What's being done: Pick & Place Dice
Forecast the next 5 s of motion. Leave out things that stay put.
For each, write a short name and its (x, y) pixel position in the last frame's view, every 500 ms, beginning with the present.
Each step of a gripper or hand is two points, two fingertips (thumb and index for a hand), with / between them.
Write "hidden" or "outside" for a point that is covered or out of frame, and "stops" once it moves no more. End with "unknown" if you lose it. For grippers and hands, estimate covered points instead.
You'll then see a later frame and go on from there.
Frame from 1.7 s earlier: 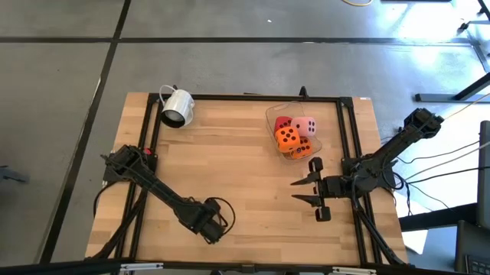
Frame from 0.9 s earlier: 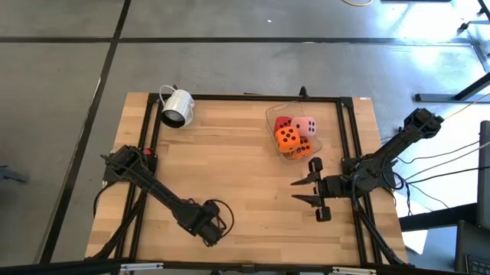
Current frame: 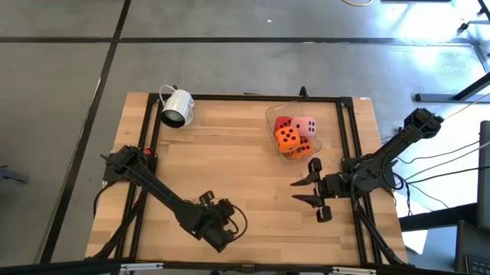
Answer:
robot's left gripper: (226, 214)/(226, 215) (242, 189)/(242, 190) (246, 155)/(247, 155) (271, 134)/(272, 135) (280, 110)/(280, 111) (280, 111)/(281, 111) (277, 110)/(278, 113) (271, 111)/(273, 116) (268, 111)/(270, 117) (268, 113)/(270, 118) (269, 109)/(269, 114)
robot's right gripper: (292, 196)/(290, 185) (302, 172)/(305, 163) (306, 180)/(308, 171) (310, 177)/(314, 168) stops

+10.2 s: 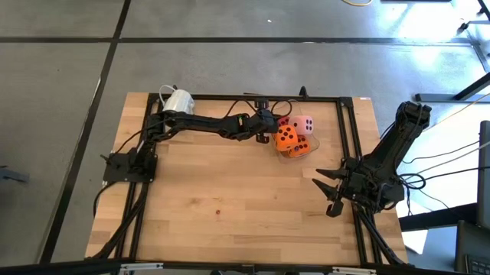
human hand: outside outside outside outside outside (248, 268)/(220, 269) (248, 266)/(220, 265) (247, 265)/(220, 266) (249, 268)/(222, 270) (251, 269)/(226, 270) (252, 265)/(230, 267)
robot's right gripper: (313, 179)/(316, 170) (311, 179)/(314, 170) (311, 178)/(314, 169) (309, 174)/(312, 166) (308, 173)/(312, 164) (296, 161)/(300, 153) (287, 153)/(291, 145) (286, 154)/(289, 145) (296, 121)/(303, 114) (323, 85)/(333, 82) (333, 74)/(342, 72)

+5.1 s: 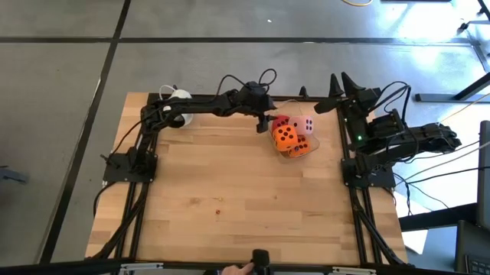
human hand: (253, 264)/(231, 267) (260, 260)/(240, 263) (267, 258)/(247, 260) (268, 259)/(247, 261) outside outside outside outside outside outside outside
robot's left gripper: (276, 109)/(277, 116) (287, 106)/(287, 113) (283, 111)/(284, 117) (284, 112)/(285, 119) (287, 95)/(288, 102) (261, 94)/(262, 101) (240, 102)/(241, 108) (222, 131)/(223, 136) (219, 148)/(221, 156) (214, 172)/(216, 181) (218, 195)/(220, 203)
robot's right gripper: (333, 74)/(342, 72) (333, 74)/(343, 73) (334, 75)/(343, 74) (334, 75)/(343, 74) (335, 75)/(345, 73) (337, 74)/(348, 72) (331, 81)/(342, 77) (299, 119)/(306, 114) (291, 138)/(296, 131) (282, 154)/(286, 147) (278, 160)/(281, 153)

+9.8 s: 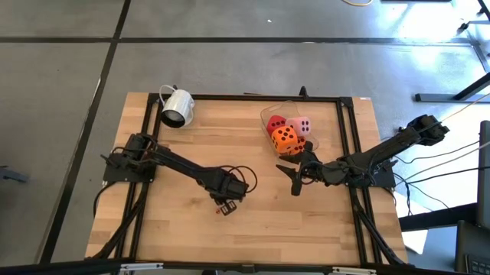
robot's left gripper: (219, 198)/(220, 200) (224, 200)/(225, 200) (245, 198)/(246, 198) (279, 174)/(280, 174) (289, 141)/(289, 142) (280, 109)/(280, 110) (273, 109)/(274, 110) (268, 110)/(270, 112) (268, 111)/(271, 115) (268, 112)/(270, 117) (265, 114)/(266, 120)
robot's right gripper: (276, 165)/(279, 157) (276, 165)/(279, 157) (298, 149)/(302, 142) (307, 169)/(309, 160) (313, 172)/(315, 163) (313, 173)/(315, 164) (314, 168)/(317, 160) stops

